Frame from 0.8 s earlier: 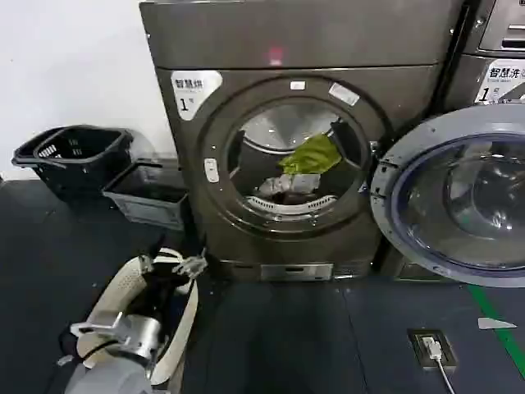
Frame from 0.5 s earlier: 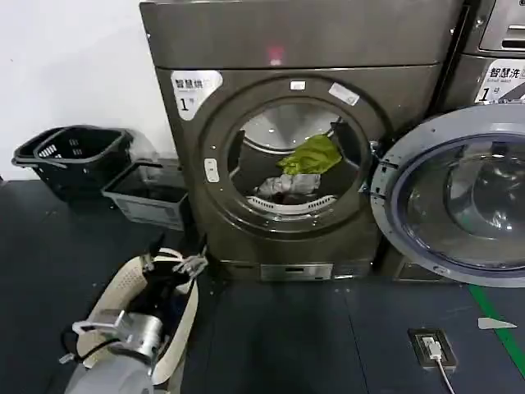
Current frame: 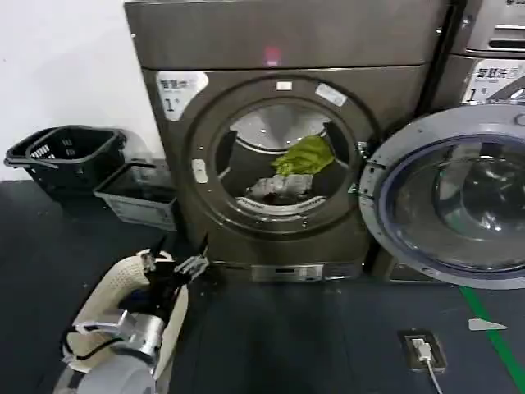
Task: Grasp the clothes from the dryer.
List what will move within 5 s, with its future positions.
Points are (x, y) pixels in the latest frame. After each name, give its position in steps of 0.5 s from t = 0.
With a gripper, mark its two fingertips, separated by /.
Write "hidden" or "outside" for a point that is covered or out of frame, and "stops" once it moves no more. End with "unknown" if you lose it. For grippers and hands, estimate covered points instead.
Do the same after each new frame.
light grey cloth: (281, 185) (268, 185) (252, 187) (239, 188) (230, 189) (234, 195) (238, 203) (241, 212) (240, 217) stops
black two-finger gripper: (166, 234)/(208, 233) (165, 234)/(207, 233) (164, 235)/(205, 234) (164, 234)/(206, 234) (166, 232)/(208, 232) (165, 232)/(207, 232) (164, 233)/(206, 233) (165, 233)/(207, 234) (163, 229)/(206, 231) (178, 209)/(217, 212) (211, 191)/(239, 201)

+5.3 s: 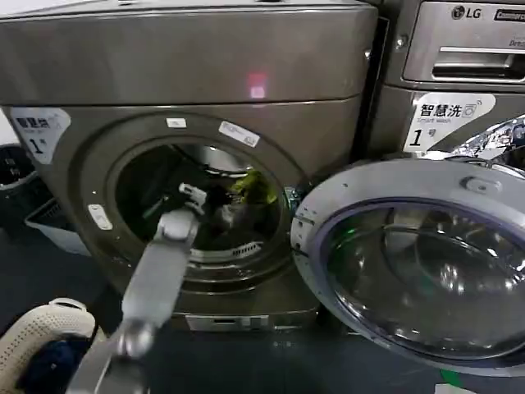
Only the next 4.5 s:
light grey cloth: (240, 217) (240, 217) (240, 217) (240, 217) (240, 217) (240, 216) (243, 214) (240, 209) (233, 200) (226, 192)
black two-finger gripper: (233, 184)/(252, 199) (236, 194)/(251, 211) (239, 204)/(249, 222) (239, 211)/(250, 226) (241, 214)/(246, 222) (241, 212)/(244, 216) (240, 201)/(244, 205) (234, 189)/(238, 192) (224, 175)/(229, 177) (214, 161)/(219, 163)

